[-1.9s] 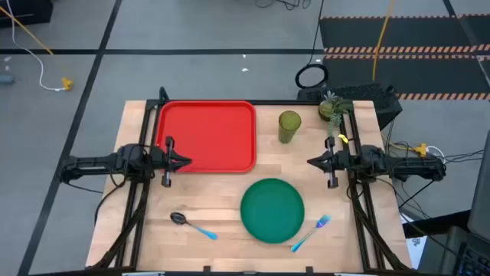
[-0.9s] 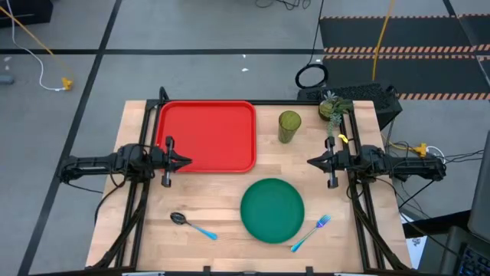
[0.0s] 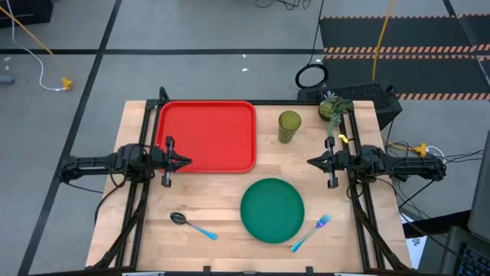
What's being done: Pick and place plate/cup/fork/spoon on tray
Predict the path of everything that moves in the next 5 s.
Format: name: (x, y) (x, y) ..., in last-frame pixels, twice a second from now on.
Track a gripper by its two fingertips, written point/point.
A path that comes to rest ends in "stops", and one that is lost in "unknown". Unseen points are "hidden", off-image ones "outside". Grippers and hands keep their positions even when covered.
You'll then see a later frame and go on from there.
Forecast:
robot's left gripper: (192, 161)/(192, 163) (192, 161)/(192, 163) (192, 161)/(192, 163) (192, 161)/(192, 163) (192, 161)/(192, 163) (192, 161)/(192, 163) (188, 147)/(188, 149) (182, 138)/(182, 139) (202, 138)/(202, 140) (209, 133)/(209, 135) (211, 128)/(211, 130)

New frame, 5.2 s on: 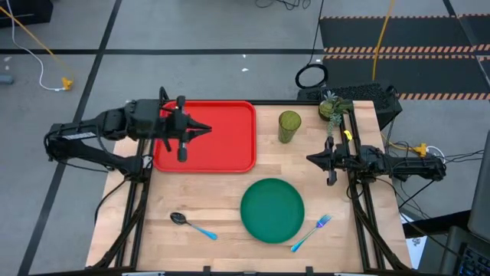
green translucent cup: (289, 126) (289, 126) (289, 126) (289, 126) (289, 126) (289, 126) (289, 126) (289, 125) (290, 123) (290, 121) (276, 126)
robot's left gripper: (213, 128)/(213, 130) (217, 131)/(218, 133) (217, 131)/(218, 133) (220, 135)/(220, 137) (229, 142)/(229, 144) (240, 145)/(240, 147) (240, 145)/(240, 147) (240, 145)/(240, 147) (240, 145)/(240, 146) (244, 147)/(244, 150) (248, 141)/(248, 153)
robot's right gripper: (307, 157)/(307, 157) (313, 149)/(313, 149) (307, 146)/(307, 146) (303, 145)/(303, 145) (295, 137)/(295, 136) (289, 132)/(290, 126) (289, 131)/(290, 124) (291, 129)/(291, 127) (291, 128)/(291, 128) (292, 130)/(292, 129) (281, 137)/(281, 137)

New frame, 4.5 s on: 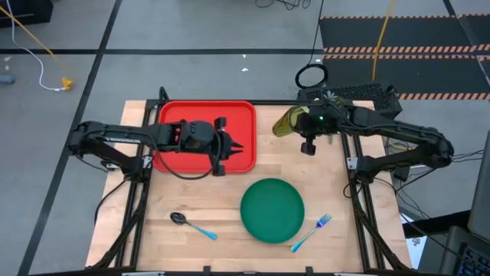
green translucent cup: (290, 121) (276, 126) (267, 130) (265, 131) (263, 132) (261, 133) (260, 131) (257, 129) (252, 127) (239, 117) (226, 106)
robot's left gripper: (244, 147)/(244, 150) (248, 141)/(248, 153) (247, 133)/(251, 151) (248, 130)/(252, 150) (247, 125)/(252, 145) (249, 127)/(252, 147) (249, 128)/(252, 145) (246, 125)/(250, 142) (241, 126)/(245, 143) (228, 120)/(236, 135) (228, 108)/(238, 121)
robot's right gripper: (292, 130)/(292, 129) (281, 137)/(281, 137) (275, 139)/(275, 139) (273, 141)/(273, 141) (270, 141)/(270, 141) (270, 141)/(270, 141) (269, 142)/(269, 141) (277, 142)/(278, 132) (281, 147)/(282, 136) (280, 150)/(280, 140) (277, 135)/(280, 125)

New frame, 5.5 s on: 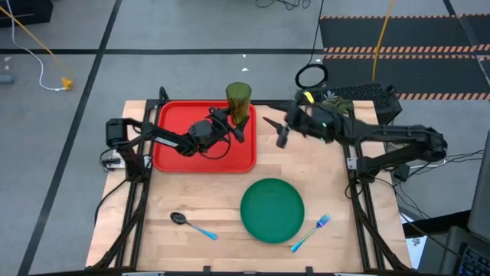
green translucent cup: (239, 103) (245, 105) (247, 107) (250, 111) (262, 119) (273, 127) (273, 134) (273, 140) (272, 146) stops
robot's left gripper: (238, 106)/(250, 117) (242, 107)/(254, 118) (244, 109)/(255, 121) (244, 109)/(255, 122) (237, 112)/(249, 128) (226, 111)/(235, 125) (236, 129)/(240, 145) (257, 148)/(254, 162) (265, 149)/(260, 161) (262, 150)/(258, 157) (260, 153)/(259, 155)
robot's right gripper: (263, 116)/(267, 105) (246, 116)/(247, 105) (250, 110)/(251, 99) (252, 109)/(252, 108) (262, 116)/(262, 116) (276, 137)/(276, 137) (280, 151)/(280, 151) (277, 155)/(277, 155) stops

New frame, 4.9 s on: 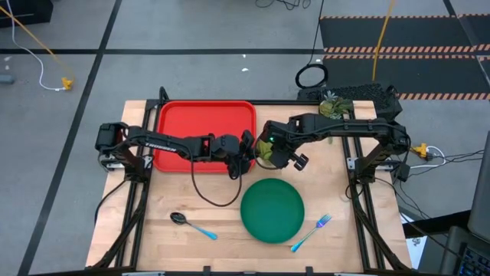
green translucent cup: (270, 149) (270, 147) (270, 146) (271, 145) (268, 147) (267, 149) (267, 150) (268, 152) (269, 146) (260, 143) (234, 137)
robot's left gripper: (260, 152)/(259, 155) (261, 154)/(261, 154) (261, 154)/(261, 154) (261, 159)/(261, 159) (253, 157)/(253, 157) (253, 163)/(253, 163) (253, 165)/(253, 165) (254, 162)/(253, 163) (253, 145)/(252, 158) (230, 133)/(232, 148) (189, 108)/(195, 121)
robot's right gripper: (275, 157)/(274, 157) (271, 158)/(265, 153) (272, 159)/(264, 150) (283, 153)/(281, 134) (287, 154)/(289, 134) (279, 163)/(278, 142) (276, 166)/(274, 146) (276, 164)/(274, 147) (277, 159)/(276, 142) (264, 159)/(264, 142) (234, 149)/(238, 133)

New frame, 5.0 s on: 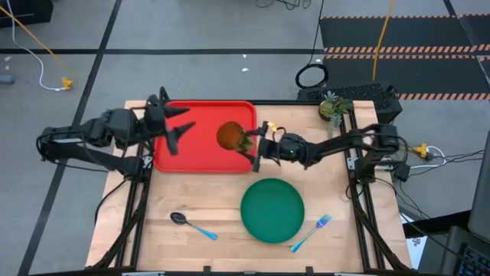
green translucent cup: (234, 137) (218, 131) (218, 128) (220, 130) (219, 133) (218, 136) (214, 135) (204, 126) (188, 105) hidden (163, 97)
robot's left gripper: (189, 108)/(195, 121) (187, 103)/(194, 114) (202, 130)/(201, 144) (200, 136)/(198, 149) (211, 133)/(208, 146) (206, 141)/(206, 142) (206, 146)/(206, 146) (196, 138)/(196, 138) (185, 112)/(185, 112) (173, 105)/(173, 105) (170, 106)/(171, 107)
robot's right gripper: (234, 149)/(238, 133) (218, 139)/(222, 123) (220, 144)/(220, 128) (222, 148)/(221, 134) (221, 152)/(220, 138) (221, 154)/(220, 139) (226, 152)/(225, 131) (245, 143)/(245, 121) (260, 144)/(258, 122) (261, 137)/(261, 115) (261, 136)/(261, 114)

